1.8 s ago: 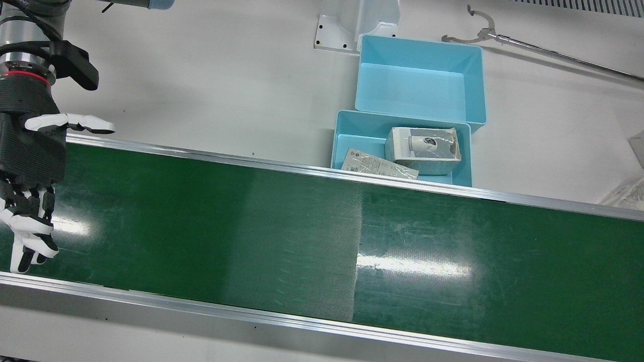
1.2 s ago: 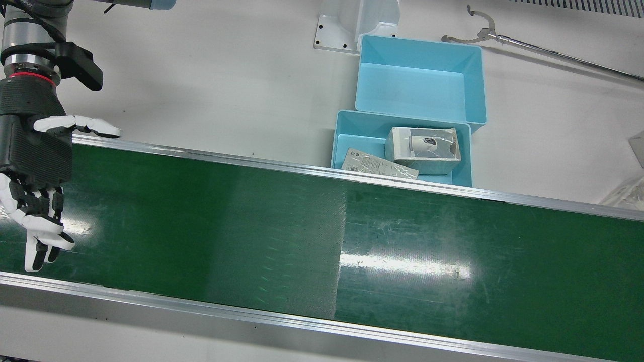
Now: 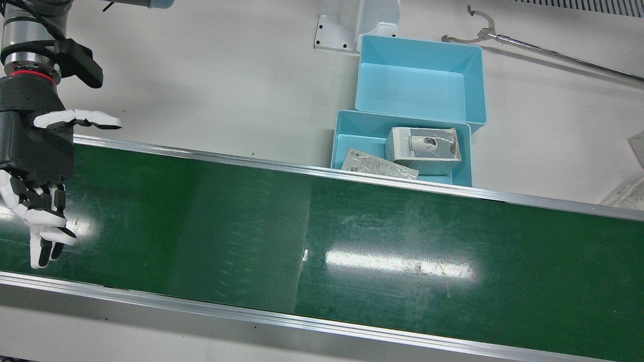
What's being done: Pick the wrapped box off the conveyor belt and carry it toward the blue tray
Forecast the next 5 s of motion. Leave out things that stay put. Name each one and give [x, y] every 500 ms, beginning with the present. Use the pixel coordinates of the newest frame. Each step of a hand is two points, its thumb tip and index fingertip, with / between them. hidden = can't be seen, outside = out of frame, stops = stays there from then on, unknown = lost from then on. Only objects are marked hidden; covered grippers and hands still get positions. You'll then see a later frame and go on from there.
five-fingered robot hand: [122, 125]/[66, 222] [117, 128]/[69, 212] [116, 125]/[65, 212] [114, 122]/[61, 210] [111, 120]/[58, 204] [104, 114]/[50, 203] [97, 109]/[41, 202] [92, 107]/[35, 202] [93, 120]/[38, 205] [93, 132]/[41, 208] [98, 137]/[48, 214]

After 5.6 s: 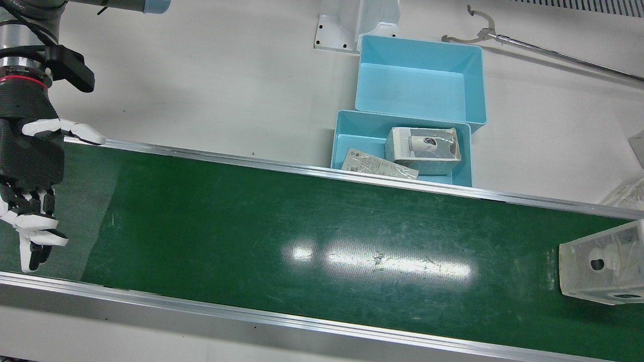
white plastic-wrapped box: [627, 261] [608, 259] [588, 256] [567, 253] [546, 250] [529, 248] [511, 245] [489, 242] [467, 239] [445, 236] [424, 233]
five-fingered robot hand: [105, 141]/[57, 223] [105, 141]/[54, 225] [106, 138]/[54, 226] [108, 133]/[56, 226] [110, 130]/[59, 226] [111, 134]/[62, 230] [113, 139]/[65, 234] [115, 138]/[68, 236] [116, 144]/[71, 234] stops

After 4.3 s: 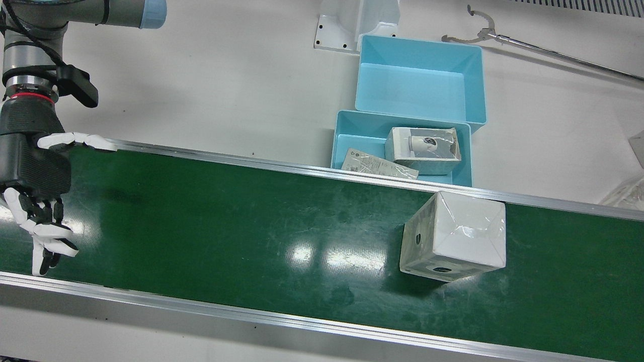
white plastic-wrapped box: [454, 237] [432, 234] [409, 231] [383, 227] [359, 224] [338, 222] [318, 219] [294, 216] [274, 214] [264, 212] [247, 209]
five-fingered robot hand: [117, 148]/[72, 232] [115, 145]/[70, 231] [116, 143]/[70, 230] [119, 142]/[73, 229] [121, 142]/[76, 229] [122, 141]/[77, 229] [125, 141]/[81, 229] [129, 142]/[85, 228] [131, 142]/[87, 228] [132, 143]/[89, 229] [137, 143]/[97, 228]

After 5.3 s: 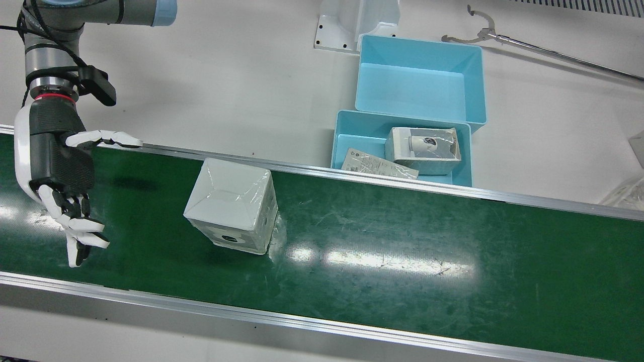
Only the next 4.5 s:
white plastic-wrapped box: [233, 207] [202, 202] [178, 199] [160, 197] [151, 189] [170, 157] [190, 124] [246, 110] [327, 108] [408, 106]
five-fingered robot hand: [142, 144]/[104, 227] [148, 145]/[111, 226] [149, 145]/[113, 226] [149, 145]/[114, 227] [153, 140]/[119, 222] [172, 111]/[146, 198] [192, 81]/[173, 175] [245, 71]/[234, 161] [321, 73]/[317, 154] [396, 75]/[401, 147]

